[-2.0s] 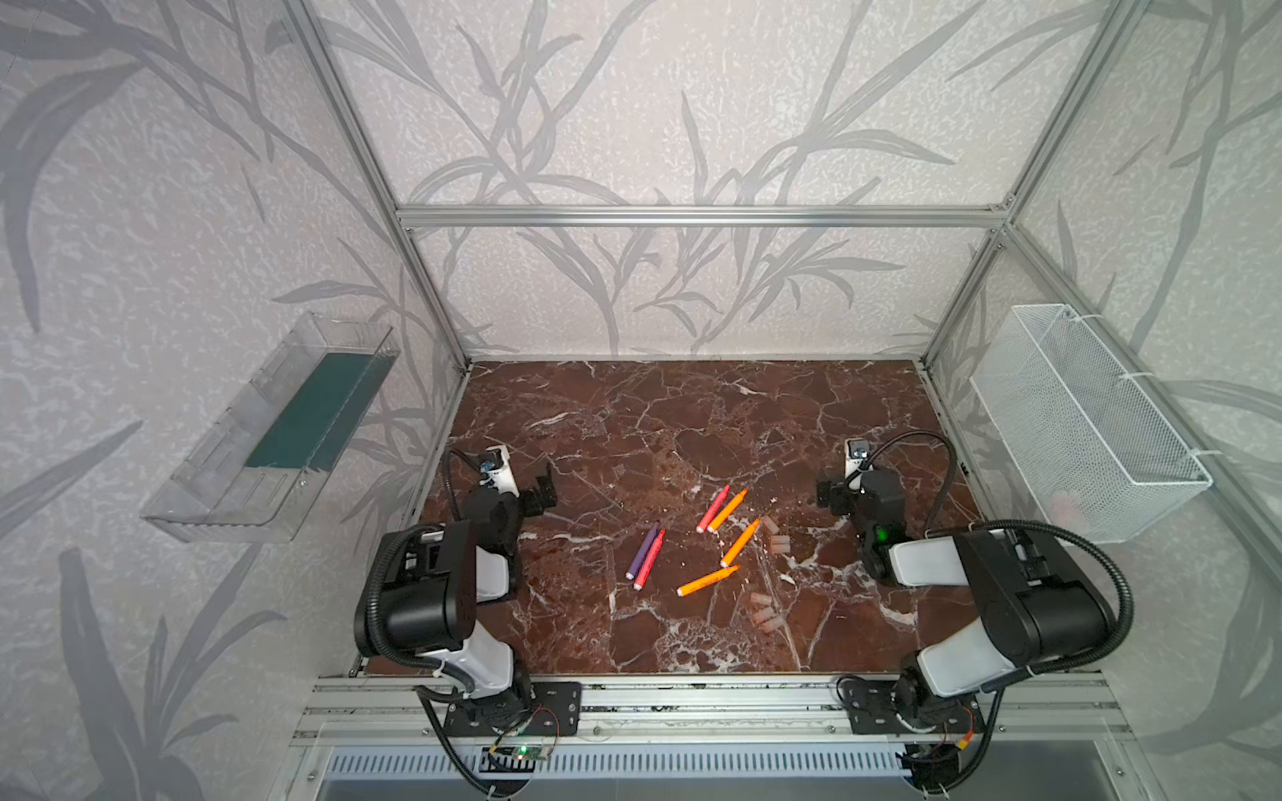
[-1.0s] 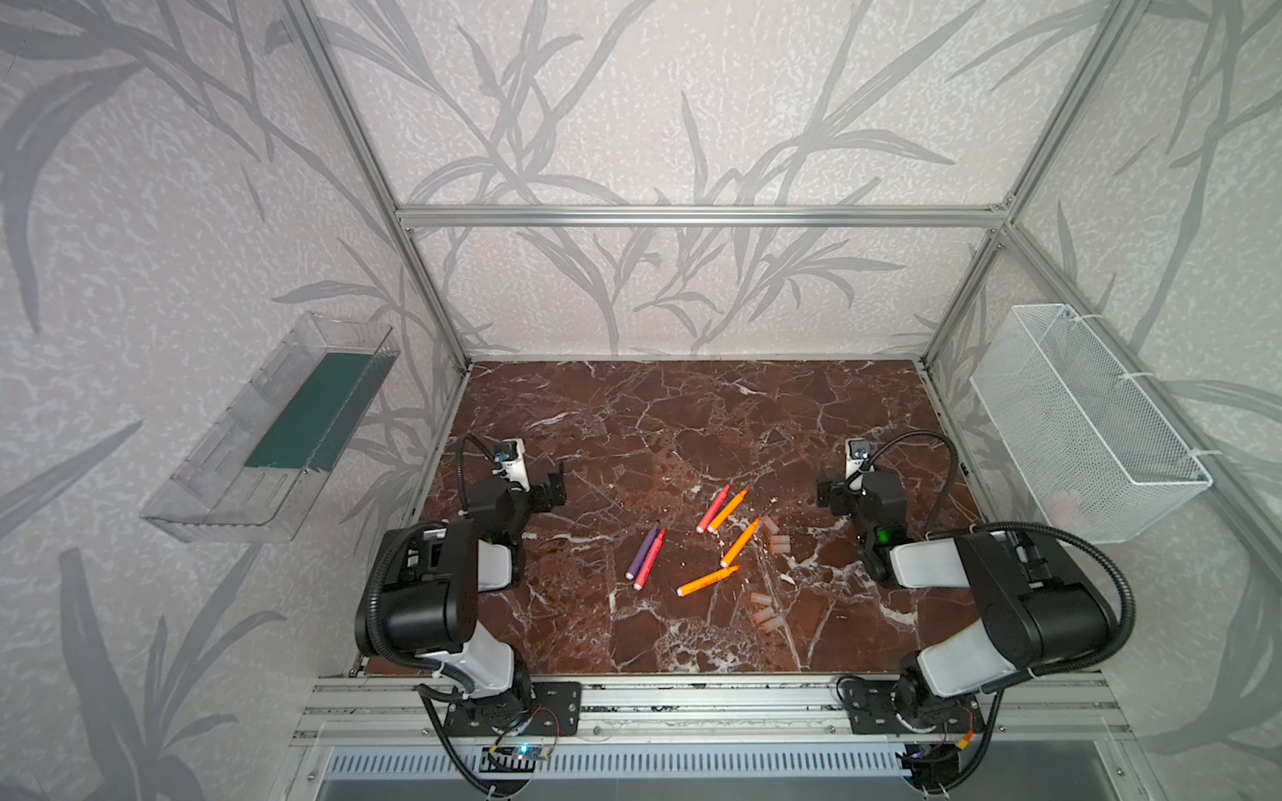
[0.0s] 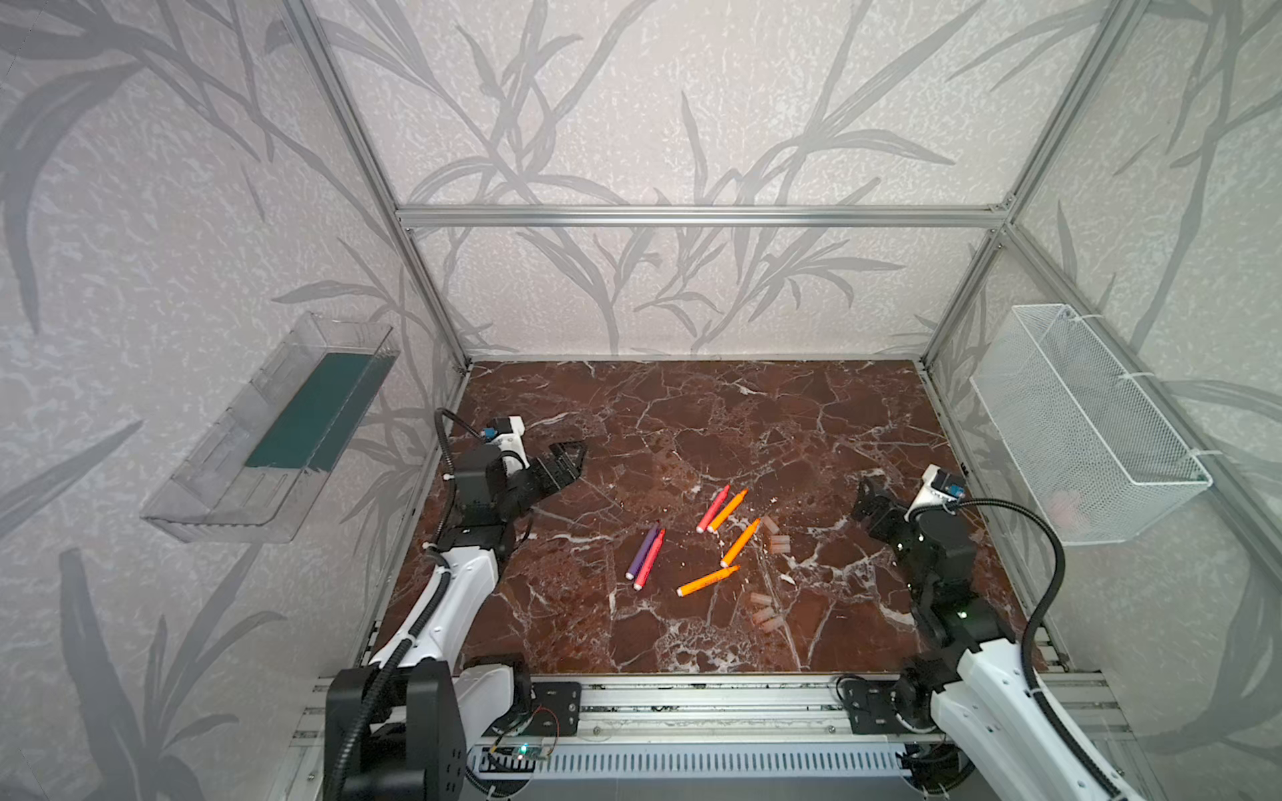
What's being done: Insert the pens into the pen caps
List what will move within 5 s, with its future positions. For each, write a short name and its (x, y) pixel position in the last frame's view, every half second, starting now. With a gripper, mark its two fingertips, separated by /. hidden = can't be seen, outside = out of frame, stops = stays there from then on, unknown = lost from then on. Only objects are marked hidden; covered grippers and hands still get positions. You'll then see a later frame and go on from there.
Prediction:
orange pen: (741, 541) (741, 541) (741, 541) (741, 541) hidden hidden hidden hidden (725, 528) (713, 543) (714, 546)
robot's left gripper: (558, 457)/(587, 442) (568, 456)/(599, 445) (640, 516)/(665, 522) (717, 533)/(739, 545) (729, 540)/(751, 553) (731, 548)/(754, 562) (740, 546)/(756, 556) (742, 545)/(747, 548) (726, 510)/(731, 512) (722, 529)/(726, 532) (724, 538)/(728, 540)
robot's right gripper: (862, 478)/(908, 496) (845, 481)/(892, 496) (821, 478)/(863, 486) (822, 476)/(863, 484) (822, 477)/(863, 484) (822, 477)/(863, 484) (822, 477)/(863, 484) (824, 479)/(866, 487) (778, 499)/(809, 501) (714, 521)/(729, 517) (716, 515)/(723, 514)

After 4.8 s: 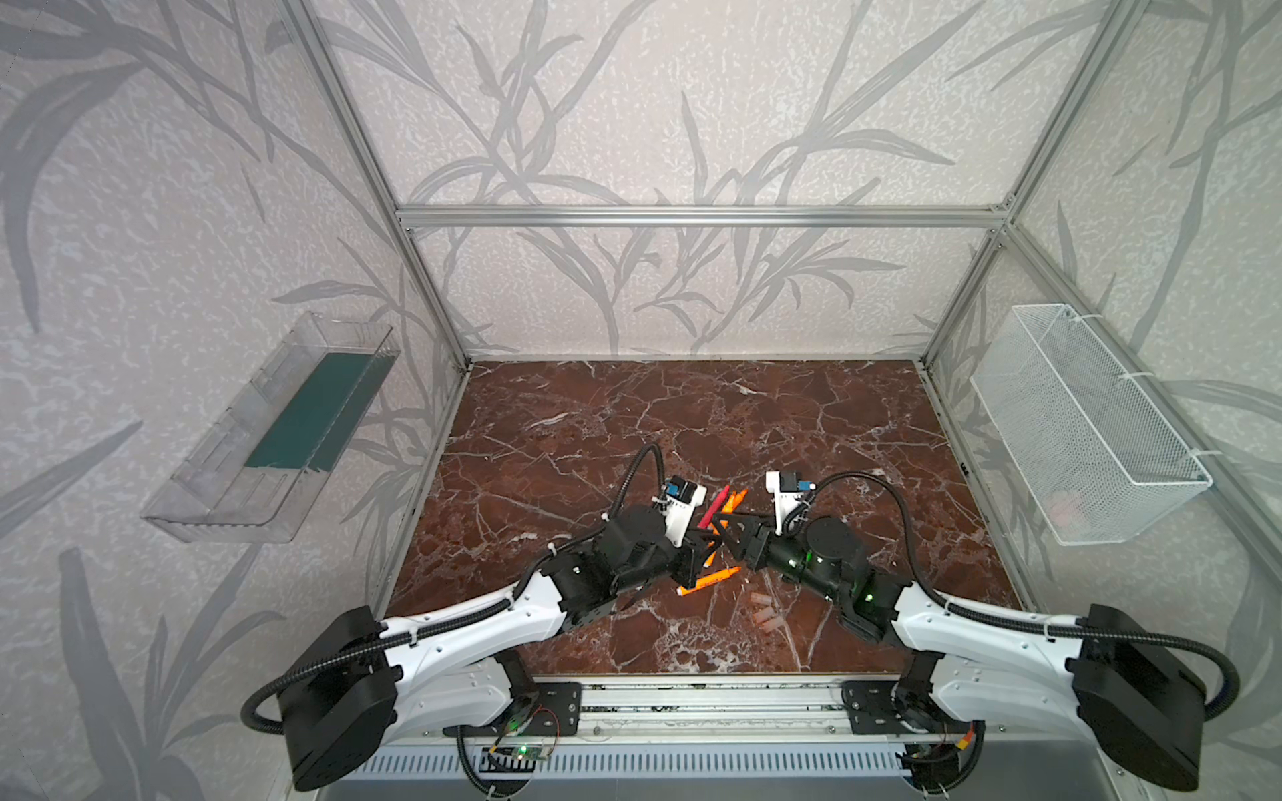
orange pen: (713, 547) (715, 545) (715, 541) (710, 538) (705, 535) (700, 531) (688, 508) (670, 502) (659, 499) stops
robot's left gripper: (723, 537)/(727, 540) (724, 537)/(729, 540) (673, 515)/(715, 528) (703, 534)/(728, 554) (717, 547)/(732, 560) (718, 548)/(722, 552) (697, 525)/(702, 528) (675, 515)/(681, 517) stops
robot's right gripper: (713, 517)/(724, 515) (718, 514)/(721, 514) (720, 512)/(723, 512) (725, 514)/(728, 514) (704, 525)/(707, 525) (699, 523)/(702, 523) (712, 519)/(728, 518) (774, 519)/(796, 523) (751, 524)/(770, 525) (741, 525)/(759, 526) (747, 517)/(765, 519)

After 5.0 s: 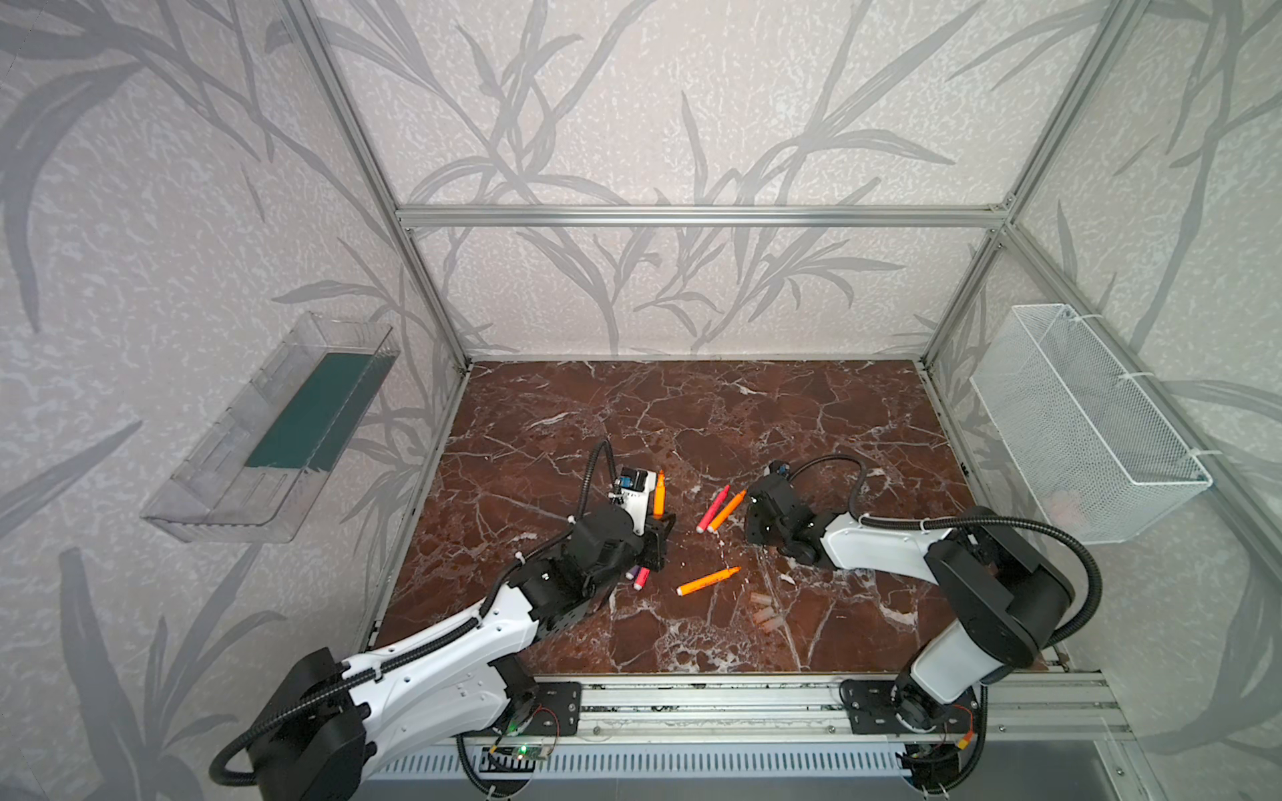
robot's right gripper: (747, 517)/(765, 519) (754, 520)/(772, 523) (770, 528)/(789, 531) (784, 527)/(805, 533) (778, 518)/(797, 523) (761, 513)/(778, 519) (745, 520)/(760, 524) (730, 523)/(745, 527) (729, 517)/(744, 520) (734, 486)/(747, 486) (741, 502)/(753, 501)

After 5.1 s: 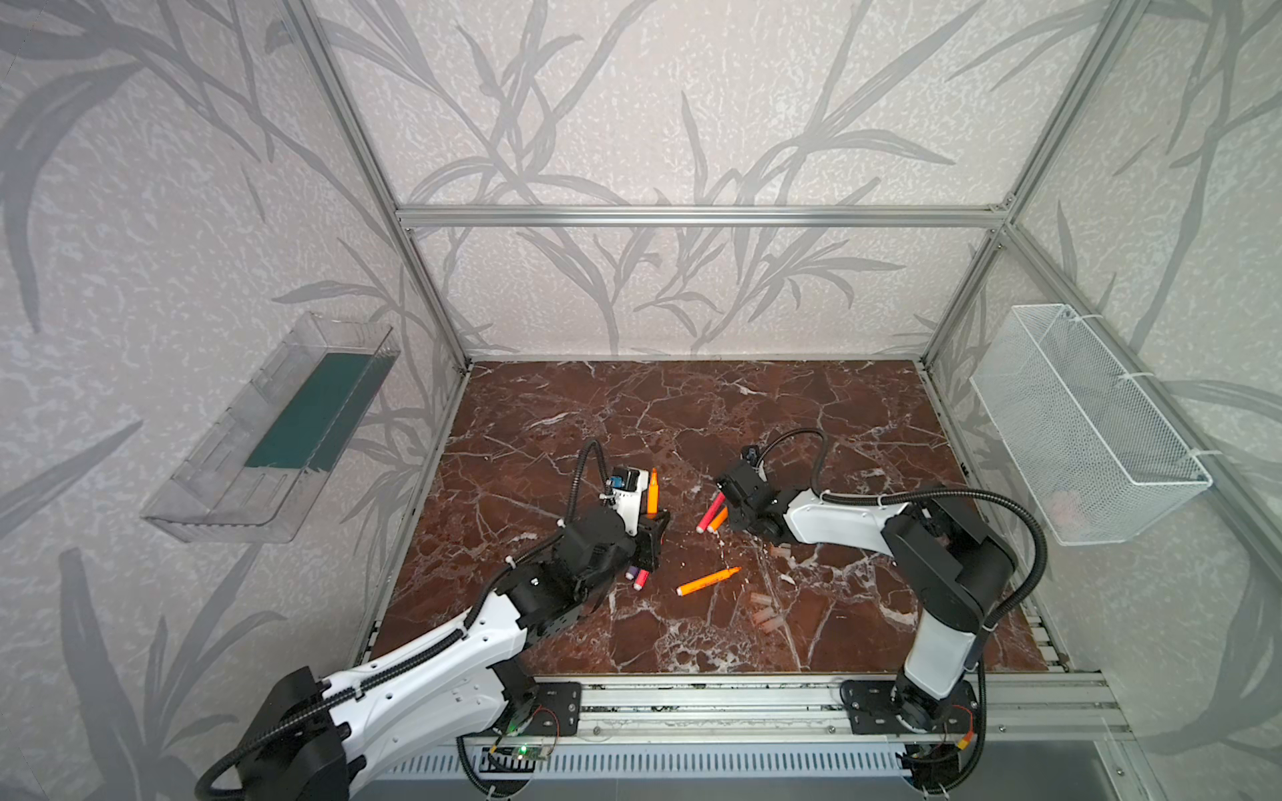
robot's right gripper: (743, 502)/(755, 501) (763, 505)/(773, 505) (769, 505)/(784, 507) (779, 505)/(795, 506) (799, 502)/(814, 504) (806, 521)/(820, 523) (800, 528)/(812, 530) (784, 518)/(802, 518) (779, 518)/(794, 517) (785, 518)/(791, 518) (795, 506)/(801, 506)

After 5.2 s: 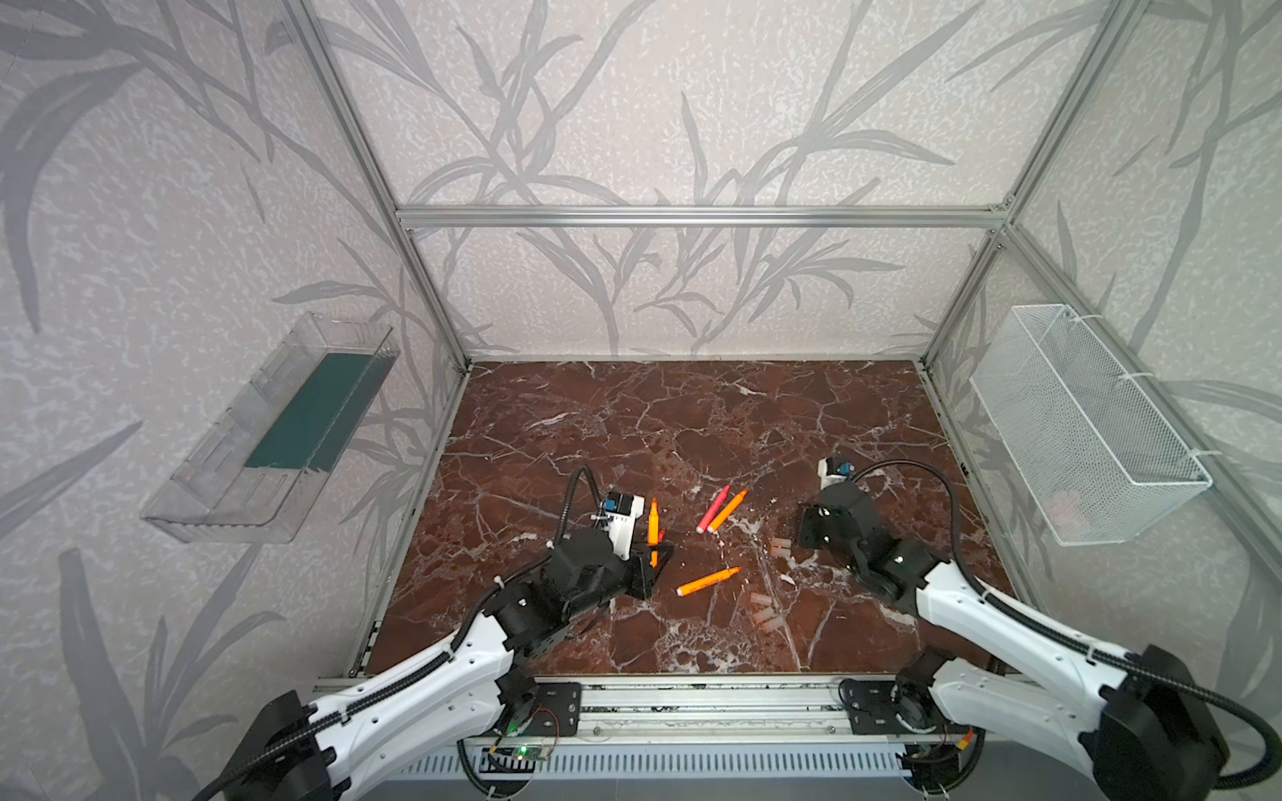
orange pen: (653, 531) (655, 525) (665, 527) (677, 530) (691, 532) (705, 534) (705, 531) (703, 531) (703, 528) (699, 525) (692, 527)
translucent pen cap: hidden (789, 503) (778, 498) (764, 491) (746, 480) (728, 470) (713, 488) (708, 492) (705, 492) stops
robot's left gripper: (672, 546)/(677, 548) (675, 537)/(680, 540) (686, 540)/(690, 542) (697, 545)/(702, 547) (718, 549)/(722, 552) (727, 552)/(731, 555) (726, 548)/(730, 550) (723, 544)/(728, 547) (724, 541)/(728, 543) (721, 533)/(725, 535) (712, 540)/(716, 544)
robot's right gripper: (797, 507)/(802, 507) (787, 496)/(791, 496) (777, 486)/(781, 486) (763, 476)/(766, 477) (734, 457)/(737, 457) (720, 458)/(723, 458) (709, 477)/(712, 476) (704, 486)/(708, 486) (705, 490)/(708, 489) (705, 499)/(718, 495) (719, 495)/(743, 488)

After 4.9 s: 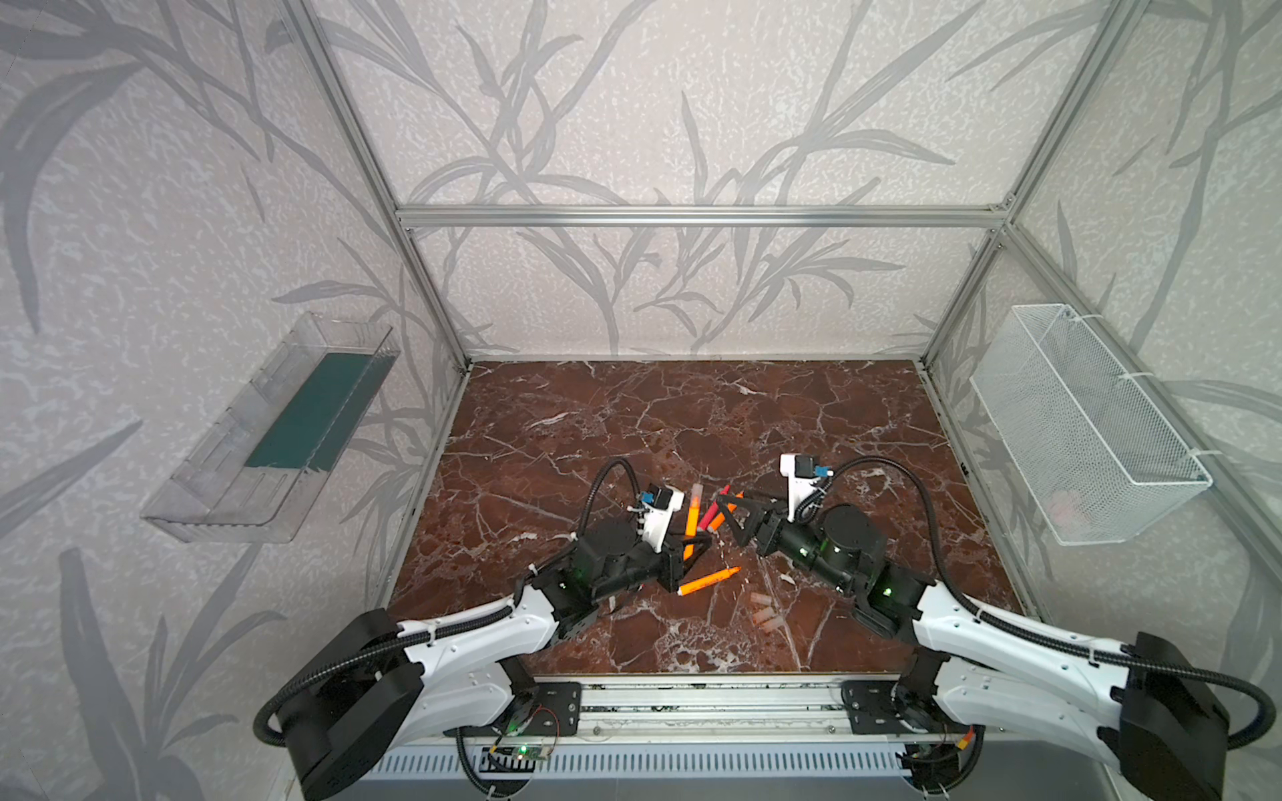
orange pen: (691, 527) (694, 528) (694, 529) (692, 529) (687, 515) (681, 505) (673, 499) (637, 461) (615, 493) hidden hidden
translucent pen cap: (695, 493) (700, 494) (700, 495) (698, 495) (694, 484) (691, 476) (687, 473) (641, 439) (615, 477) hidden hidden
robot's left gripper: (712, 539)/(716, 543) (715, 543)/(719, 547) (715, 543)/(719, 546) (709, 542)/(713, 545) (704, 523)/(708, 527) (694, 510)/(698, 513) (686, 499)/(689, 502) (649, 467)/(654, 468) (624, 505)/(629, 504) (612, 499)/(617, 498) (611, 499)/(616, 498)
robot's right gripper: (718, 498)/(741, 491) (705, 480)/(725, 473) (688, 482)/(698, 479) (686, 489)/(690, 488) (687, 474)/(691, 472) (681, 468)/(685, 468) (681, 465)/(685, 464) (658, 518)/(687, 503) (713, 491)/(748, 477) (715, 515)/(736, 483) (714, 519)/(736, 483)

